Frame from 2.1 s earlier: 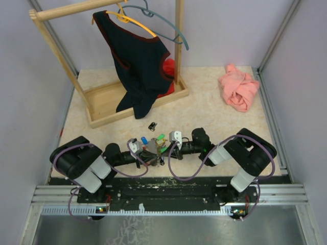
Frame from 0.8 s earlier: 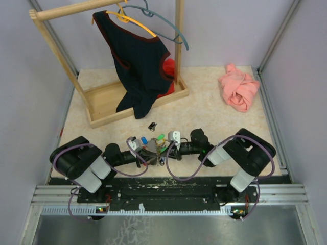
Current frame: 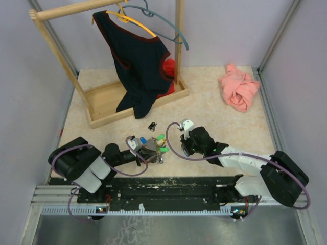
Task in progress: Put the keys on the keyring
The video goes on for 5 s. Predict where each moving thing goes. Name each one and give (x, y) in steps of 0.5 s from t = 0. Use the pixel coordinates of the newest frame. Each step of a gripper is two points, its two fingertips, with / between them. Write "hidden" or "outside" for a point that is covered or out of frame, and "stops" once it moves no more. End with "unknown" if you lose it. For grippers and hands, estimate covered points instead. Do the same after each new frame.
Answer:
key with blue tag: (185, 152) (181, 142) (181, 141) (181, 141) hidden hidden hidden hidden hidden (181, 141) hidden
robot's right gripper: (182, 145)/(182, 145) (179, 135)/(180, 135) (178, 135)/(181, 133) (170, 136)/(176, 130) (161, 146)/(163, 141) (159, 150)/(159, 146) (158, 152)/(158, 151) stops

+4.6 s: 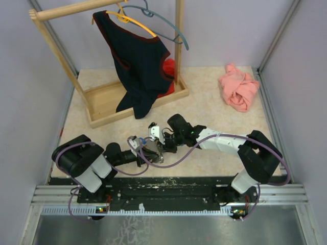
key with blue tag: (181, 141) hidden hidden hidden (181, 141) (181, 141) (181, 141) (180, 140) (176, 136) (174, 143) (173, 148)
robot's left gripper: (157, 154)/(158, 155) (158, 154)/(158, 154) (158, 154)/(158, 154) (157, 154)/(157, 154) (157, 153)/(157, 153) (157, 153)/(157, 153) (157, 153)/(157, 153) (157, 153)/(157, 153) (157, 153)/(157, 153) (158, 151)/(158, 151) (162, 148)/(162, 148)
robot's right gripper: (160, 152)/(160, 151) (159, 153)/(159, 152) (160, 151)/(160, 148) (168, 139)/(179, 130) (177, 133)/(184, 130) (179, 136)/(183, 135) (179, 136)/(181, 136) (181, 136)/(181, 136) (175, 132)/(175, 132) (170, 140)/(171, 139) (172, 147)/(172, 146)

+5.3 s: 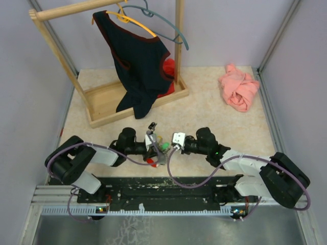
robot's right gripper: (171, 144)/(171, 144) (169, 149)/(169, 148) (169, 151)/(169, 151) (167, 150)/(167, 149) (167, 152)/(167, 151) stops

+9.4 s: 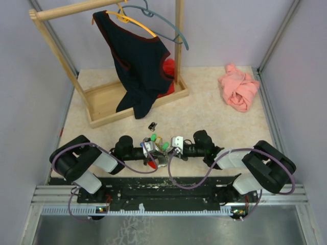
key with blue tag: (169, 152) (169, 152) (169, 152) (168, 153) (167, 153) (166, 154) (170, 153) (179, 147) (182, 143) stops
robot's right gripper: (167, 154)/(167, 153) (167, 154)/(167, 153) (167, 154)/(167, 153) (167, 156)/(167, 155) (166, 156)/(166, 156) (164, 157)/(164, 156) (167, 151)/(167, 150) (180, 144)/(180, 143) (179, 135)/(179, 135) (175, 129)/(181, 126) (180, 136)/(184, 134)

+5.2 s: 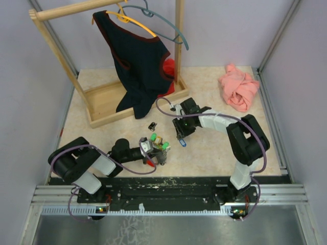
key with blue tag: (182, 141) (181, 142) (180, 141) (176, 137) (179, 137) hidden hidden (176, 132) stops
robot's right gripper: (178, 138)/(182, 136) (179, 138)/(180, 138) (180, 136)/(181, 136) (177, 133)/(177, 133) (177, 132)/(177, 132) (173, 129)/(173, 129) (171, 130)/(174, 128) (171, 124)/(175, 121) (172, 130)/(174, 127) (172, 131)/(174, 130) (173, 131)/(173, 131)

